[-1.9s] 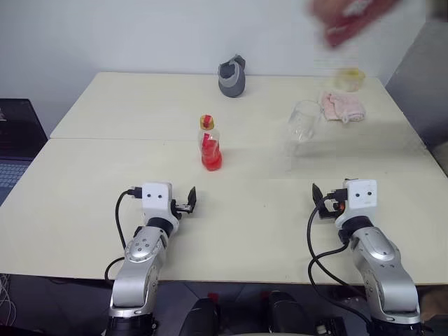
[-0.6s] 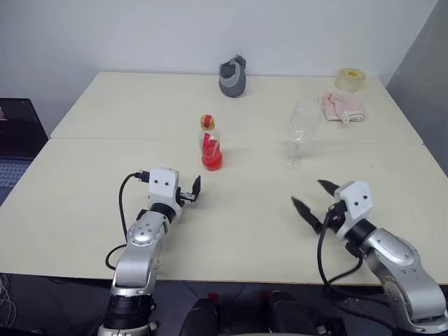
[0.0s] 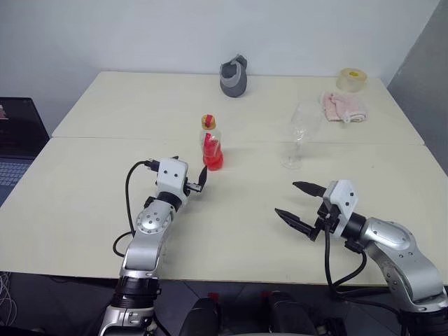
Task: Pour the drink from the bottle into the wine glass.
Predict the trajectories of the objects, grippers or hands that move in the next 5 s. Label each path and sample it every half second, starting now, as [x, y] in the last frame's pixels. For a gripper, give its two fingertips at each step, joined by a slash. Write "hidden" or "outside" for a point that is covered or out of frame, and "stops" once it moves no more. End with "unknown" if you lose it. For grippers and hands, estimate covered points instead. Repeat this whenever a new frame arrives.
plastic bottle of red drink: [210, 146] [210, 146] [210, 146] [210, 146] [211, 146] [216, 145] [235, 141] [248, 144] [257, 145] [253, 146] [243, 150]
yellow bottle cap with red stripe: [207, 122] [207, 122] [207, 122] [207, 122] [208, 123] [214, 122] [237, 118] [251, 118] [259, 118] [255, 119] [242, 119]
left gripper: [178, 156]/[207, 165] [188, 149]/[217, 159] [196, 143]/[224, 151] [200, 140]/[229, 146] [203, 138]/[226, 141] [210, 135]/[228, 137] [231, 130]/[248, 137] [246, 134]/[262, 142] [255, 136]/[271, 144] [252, 137]/[268, 146] [245, 140]/[261, 147]
right gripper: [274, 209]/[293, 183] [273, 206]/[293, 181] [274, 207]/[293, 182] [276, 206]/[297, 182] [277, 202]/[298, 179] [273, 186]/[296, 164] [255, 139]/[281, 118] [244, 126]/[270, 112] [241, 115]/[258, 108] [238, 116]/[249, 110] [226, 122]/[234, 110]

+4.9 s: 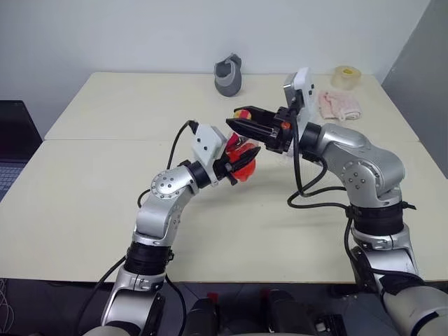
plastic bottle of red drink: [243, 149] [244, 154] [245, 159] [244, 161] [247, 152] [249, 145] [250, 147] [246, 159] [241, 156] [237, 152] [235, 150]
yellow bottle cap with red stripe: [242, 118] [243, 123] [244, 128] [244, 132] [248, 123] [252, 117] [251, 119] [246, 130] [241, 127] [237, 124] [235, 122]
left gripper: [244, 139]/[261, 146] [248, 143]/[263, 152] [251, 148]/[264, 158] [251, 150]/[263, 160] [249, 142]/[264, 151] [249, 137]/[266, 144] [250, 137]/[267, 144] [251, 150]/[264, 159] [246, 146]/[259, 154] [240, 142]/[254, 150] [237, 139]/[251, 147]
right gripper: [225, 120]/[234, 109] [227, 127]/[234, 115] [229, 133]/[234, 120] [230, 153]/[239, 123] [224, 129]/[243, 105] [220, 110]/[246, 92] [232, 105]/[243, 98] [224, 123]/[232, 113] [226, 122]/[239, 108] [229, 121]/[247, 104] [228, 117]/[252, 99]

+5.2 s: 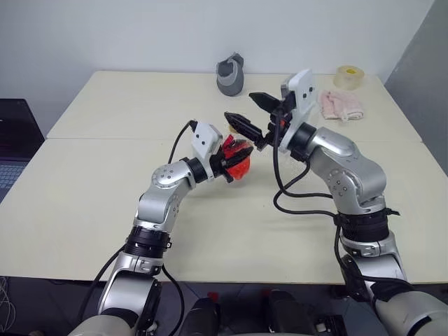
right gripper: [224, 113]/[249, 94] [211, 120]/[235, 101] [217, 118]/[242, 100] [229, 121]/[251, 98] [249, 129]/[268, 103] [226, 117]/[248, 94] [211, 114]/[234, 91] [210, 115]/[233, 93] [223, 121]/[245, 96] [231, 127]/[251, 102] [221, 125]/[241, 102]

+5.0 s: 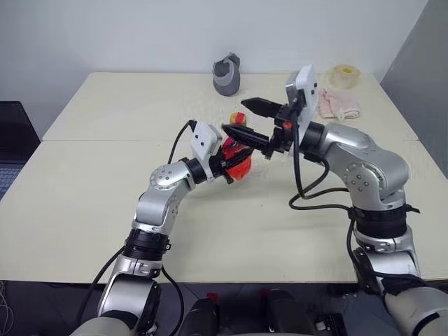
plastic bottle of red drink: [238, 149] [238, 149] [238, 150] [239, 158] [241, 162] [242, 163] [235, 172] [243, 169] [243, 168] [217, 151] [176, 129]
yellow bottle cap with red stripe: [238, 120] [238, 121] [238, 122] [239, 128] [244, 126] [255, 104] [290, 171] [311, 192] [314, 195] stops
left gripper: [241, 139]/[255, 147] [241, 139]/[255, 147] [241, 141]/[255, 148] [243, 148]/[256, 156] [246, 152]/[258, 160] [247, 153]/[259, 162] [241, 161]/[252, 170] [249, 158]/[260, 168] [249, 158]/[261, 167] [214, 140]/[231, 147] [167, 121]/[186, 122]
right gripper: [221, 125]/[241, 102] [216, 122]/[234, 103] [223, 118]/[231, 110] [224, 123]/[232, 117] [228, 122]/[236, 115] [237, 104]/[246, 91] [275, 170]/[282, 162] [302, 185]/[313, 183] [306, 188]/[334, 184] [283, 194]/[304, 173] [239, 176]/[255, 150]

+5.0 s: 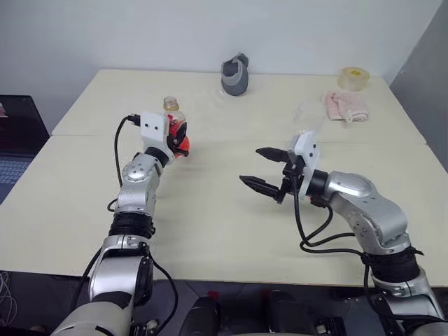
plastic bottle of red drink: [176, 129] [171, 142] [167, 144] stops
clear wine glass: [300, 133] [300, 133] [300, 133] [300, 133] [300, 133] [300, 133] [300, 133] [299, 133] [297, 132] [283, 127] [225, 142]
left gripper: [167, 121]/[186, 122] [163, 133]/[182, 134] [153, 134]/[186, 136] [145, 143]/[176, 145] [176, 164]/[204, 173] [216, 188]/[236, 210] [215, 185]/[234, 208] [213, 183]/[232, 205] [213, 180]/[232, 203] [211, 188]/[231, 209] [171, 197]/[197, 211]
right gripper: [239, 176]/[255, 150] [234, 170]/[252, 145] [237, 167]/[256, 144] [238, 170]/[257, 148] [263, 176]/[285, 159] [278, 174]/[309, 167] [280, 154]/[312, 151] [278, 144]/[306, 142] [283, 141]/[293, 139] [270, 137]/[279, 136] [215, 155]/[223, 153]

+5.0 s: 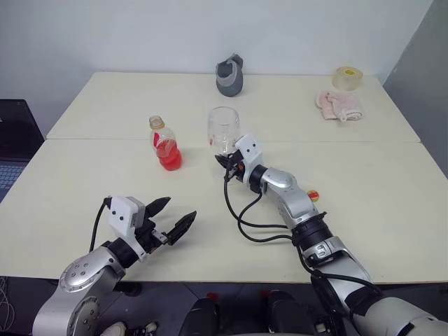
plastic bottle of red drink: [167, 144] [167, 144] [167, 144] [167, 144] [167, 144] [167, 144] [167, 144] [167, 144] [171, 142] [179, 132] [187, 114]
clear wine glass: [225, 142] [230, 147] stops
left gripper: [171, 197]/[197, 211] [167, 191]/[194, 205] [167, 184]/[194, 197] [153, 175]/[182, 181] [142, 153]/[172, 158] [148, 145]/[176, 152] [152, 138]/[180, 145] [157, 134]/[181, 141] [164, 132]/[182, 137] [175, 122]/[192, 130] [186, 104]/[200, 117]
right gripper: [215, 155]/[223, 153] [219, 162]/[230, 155] [223, 172]/[242, 157] [250, 192]/[268, 170] [251, 195]/[269, 167] [246, 192]/[265, 164] [248, 195]/[266, 165] [249, 196]/[267, 166] [250, 187]/[269, 159] [247, 167]/[270, 144] [241, 150]/[266, 128]

